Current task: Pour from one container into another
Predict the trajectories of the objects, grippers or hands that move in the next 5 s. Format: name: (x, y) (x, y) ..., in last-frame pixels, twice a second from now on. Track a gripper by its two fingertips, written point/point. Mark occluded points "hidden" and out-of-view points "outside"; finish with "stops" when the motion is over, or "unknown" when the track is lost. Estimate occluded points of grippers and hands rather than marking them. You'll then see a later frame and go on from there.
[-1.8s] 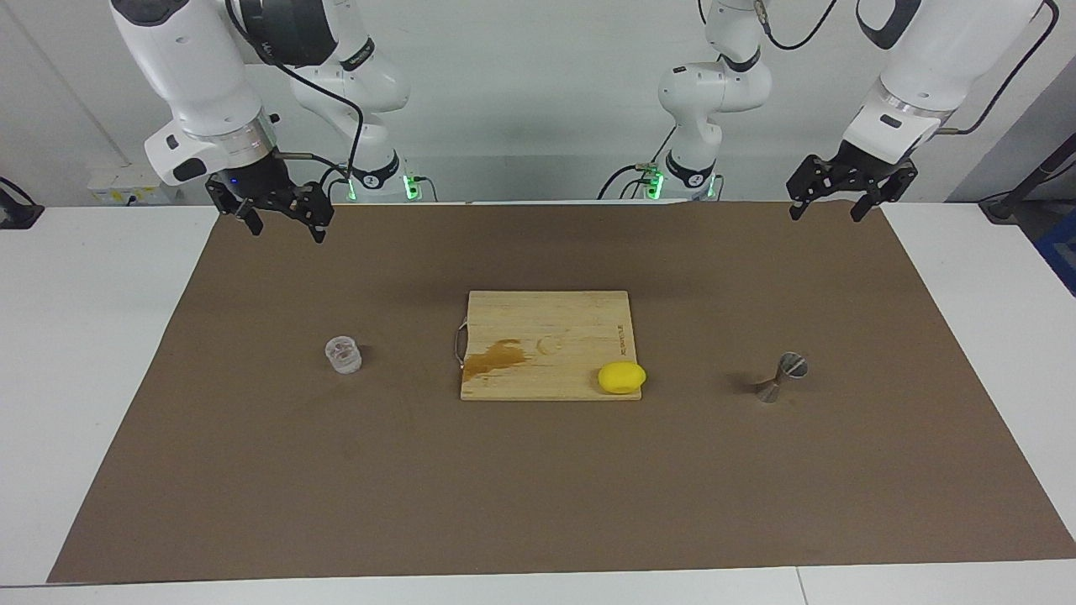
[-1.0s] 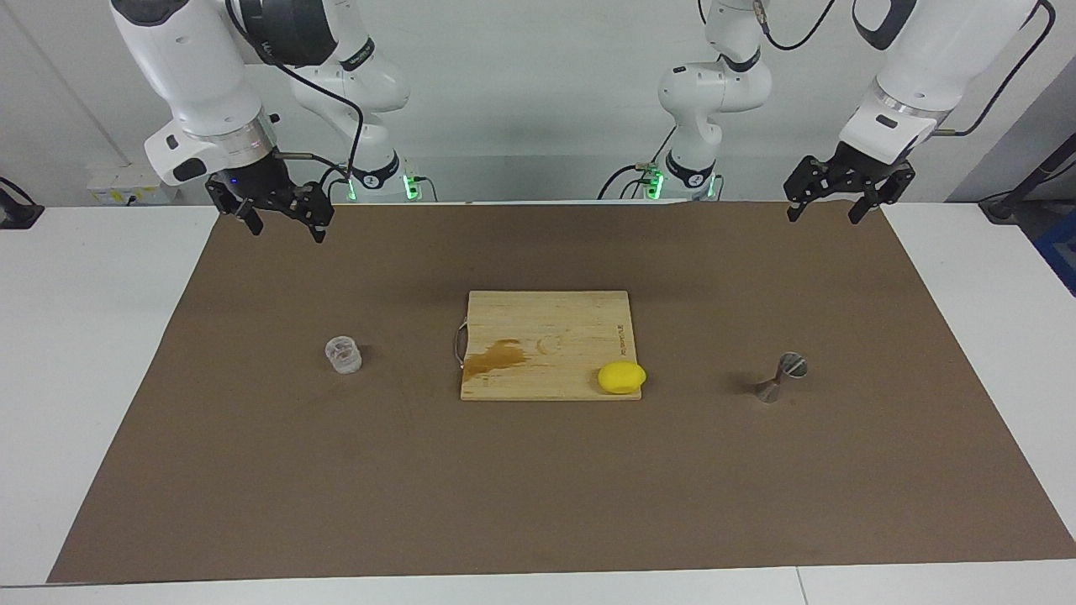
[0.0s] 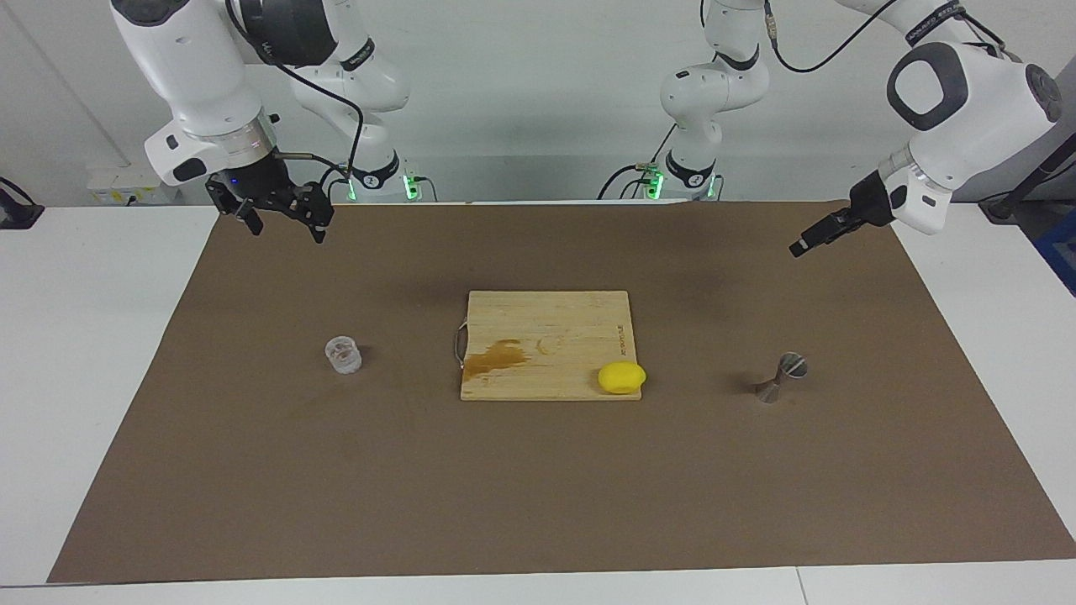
metal jigger: (782, 376) (782, 376) (782, 376) (782, 376) (782, 376) (782, 376) (782, 376) (781, 376) (778, 378) (740, 373) (621, 345)
robot's left gripper: (792, 252)/(821, 240) (805, 298)/(788, 267) (836, 326)/(791, 294) (837, 332)/(789, 306) (814, 348)/(767, 324) (820, 365)/(771, 344) (808, 369)/(761, 348) (811, 375)/(769, 356) (803, 375)/(776, 364) (781, 375)/(754, 360) (637, 345)/(615, 324)
robot's right gripper: (261, 231)/(319, 239) (261, 231)/(319, 239) (261, 231)/(319, 239) (261, 231)/(319, 239) (261, 231)/(319, 239) (261, 231)/(319, 239) (259, 232)/(318, 239) (257, 245)/(315, 253) (276, 240)/(323, 259) (300, 244)/(314, 281) (303, 266)/(288, 310)

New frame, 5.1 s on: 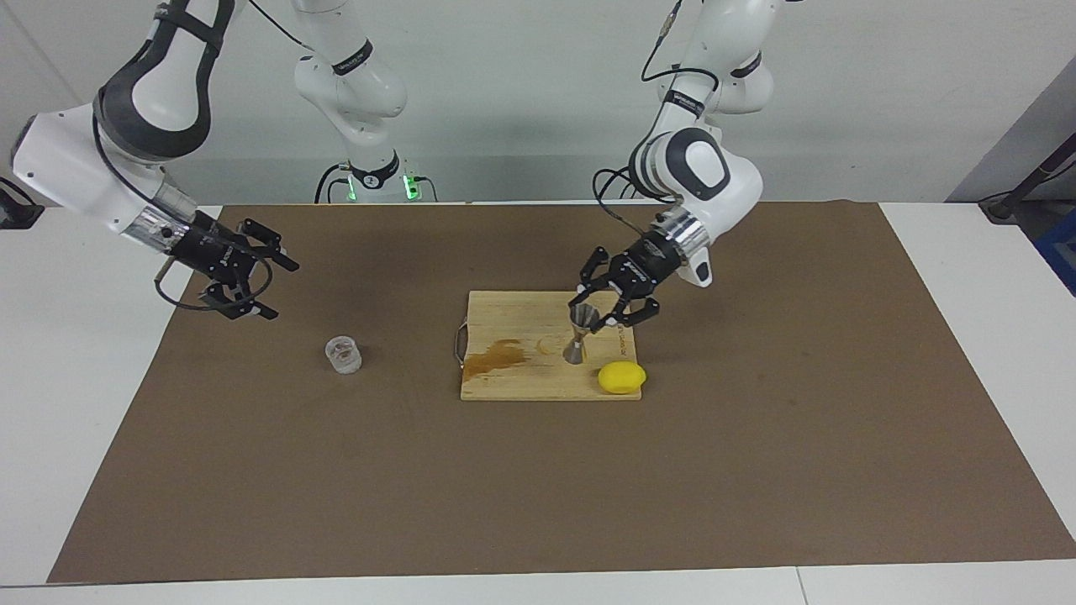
metal jigger: (578, 333) (522, 328) (515, 332) stops
small clear cup: (343, 355) (343, 355) (343, 355) (343, 355) (343, 354) (344, 351) (341, 351) (378, 345) (431, 333) (464, 326) (476, 321)
robot's left gripper: (591, 331)/(571, 310) (519, 327)/(506, 305) (513, 330)/(502, 309) (508, 330)/(497, 309) (514, 335)/(499, 306) (519, 337)/(499, 299) (542, 326)/(518, 289) (651, 347)/(632, 321) (722, 347)/(726, 330) (767, 307)/(803, 292) (789, 253)/(843, 251)
robot's right gripper: (296, 272)/(277, 316) (292, 299)/(269, 343) (326, 325)/(301, 365) (352, 335)/(329, 374) (365, 337)/(344, 374) (362, 348)/(350, 368) (360, 349)/(348, 370) (400, 341)/(388, 363) (455, 330)/(445, 352) (479, 327)/(469, 349) (488, 323)/(480, 344)

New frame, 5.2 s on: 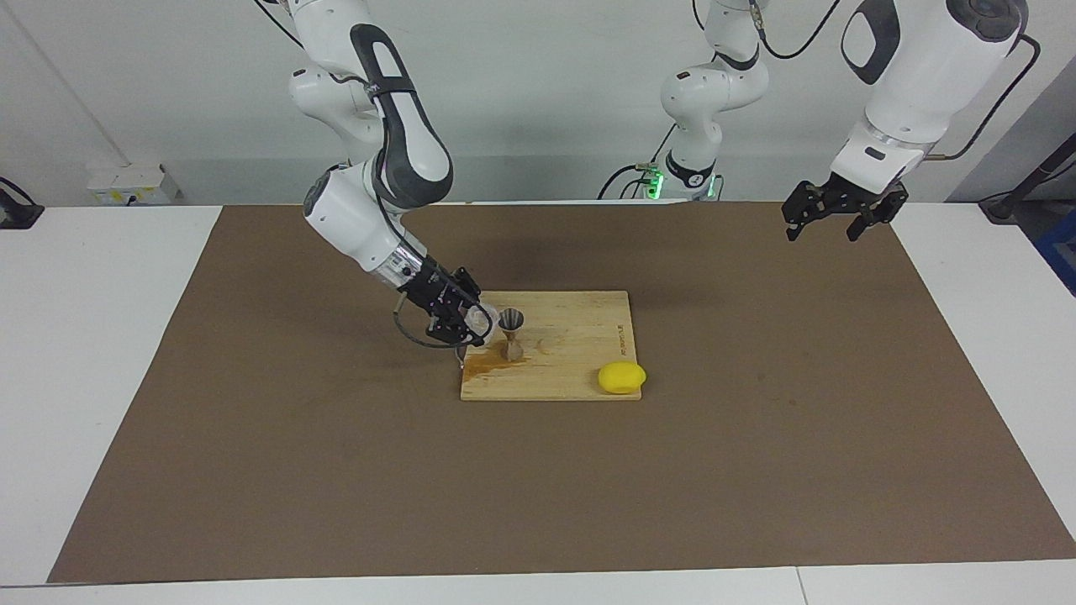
small clear cup: (481, 319) (483, 317) (486, 314) (487, 313) (486, 313) (484, 314) (482, 314) (483, 314) (470, 317) (414, 333) (370, 342)
robot's left gripper: (790, 238)/(846, 237) (804, 232)/(859, 231) (805, 220)/(862, 220) (804, 218)/(861, 219) (793, 215)/(850, 217) stops
robot's right gripper: (489, 323)/(482, 344) (489, 321)/(485, 341) (482, 322)/(481, 341) (485, 319)/(487, 337) (482, 320)/(485, 338) (481, 321)/(486, 338) (477, 323)/(483, 339) (483, 321)/(485, 339) (472, 324)/(470, 343) (420, 334)/(413, 357) (385, 342)/(377, 364)

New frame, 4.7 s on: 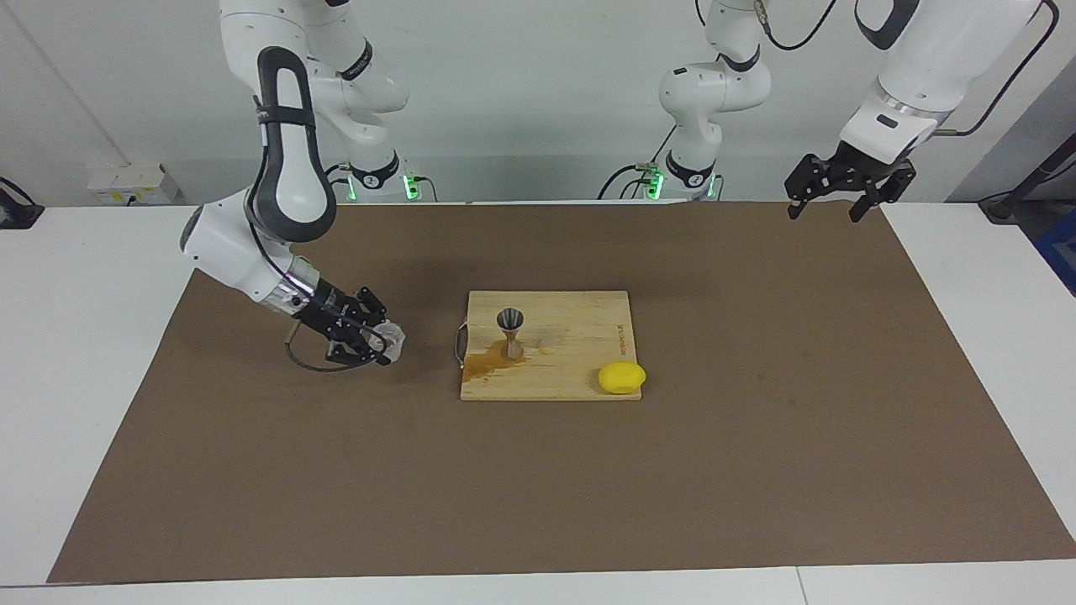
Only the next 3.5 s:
small clear cup: (387, 339) (358, 345) (347, 346) stops
robot's right gripper: (398, 339)/(390, 362) (370, 342)/(363, 364) (356, 345)/(350, 366) (362, 336)/(355, 372) (344, 329)/(340, 366) (337, 312)/(348, 344) (322, 308)/(365, 319) (265, 254)/(322, 262)

